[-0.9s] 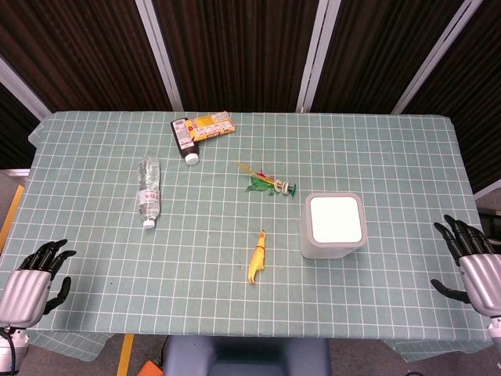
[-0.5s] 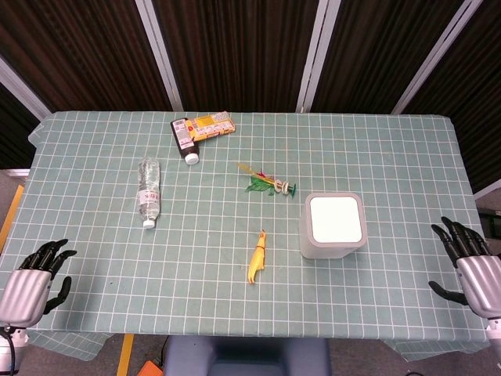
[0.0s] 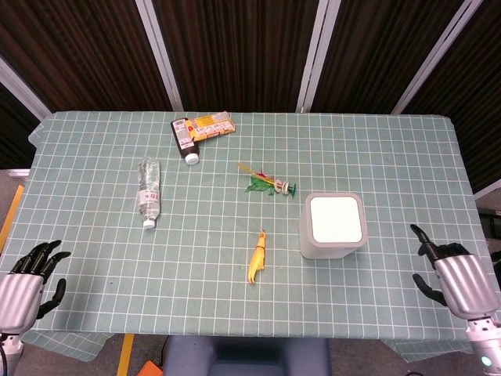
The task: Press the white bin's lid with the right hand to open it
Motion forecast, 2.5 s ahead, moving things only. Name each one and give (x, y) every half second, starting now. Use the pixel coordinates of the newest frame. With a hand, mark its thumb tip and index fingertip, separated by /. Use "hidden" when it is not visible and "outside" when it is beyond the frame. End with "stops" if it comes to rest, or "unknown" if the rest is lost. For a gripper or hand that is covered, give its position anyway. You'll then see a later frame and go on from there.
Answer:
right hand: (415, 275)/(412, 225) (392, 263)/(381, 223) (372, 261)/(357, 225) (366, 261)/(350, 225) (368, 258)/(353, 220) (393, 248)/(386, 206)

